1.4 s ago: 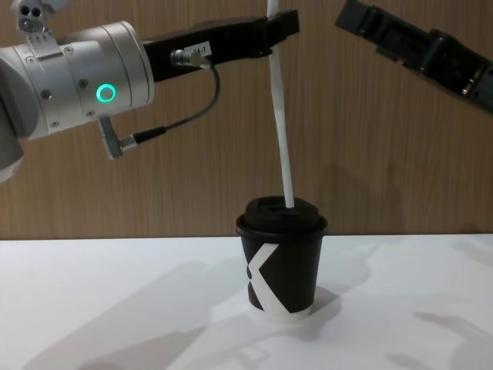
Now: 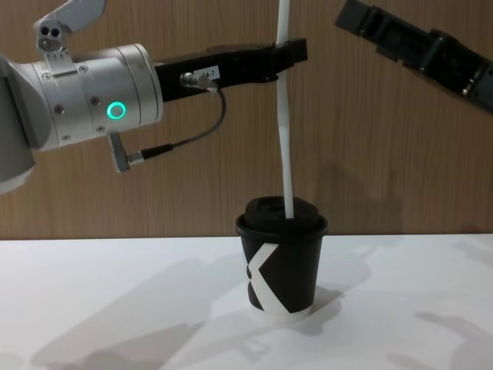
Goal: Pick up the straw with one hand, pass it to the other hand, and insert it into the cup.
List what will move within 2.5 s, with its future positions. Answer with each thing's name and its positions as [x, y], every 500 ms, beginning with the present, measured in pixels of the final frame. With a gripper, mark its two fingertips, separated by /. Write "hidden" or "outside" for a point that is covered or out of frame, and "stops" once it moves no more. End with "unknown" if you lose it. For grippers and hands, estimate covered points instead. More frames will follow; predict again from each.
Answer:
white straw: [283, 116] [281, 163] [284, 197] [284, 204] [284, 206] [284, 208]
left gripper: [306, 49]/[300, 49] [315, 55]/[293, 53] [322, 44]/[278, 43] outside outside outside

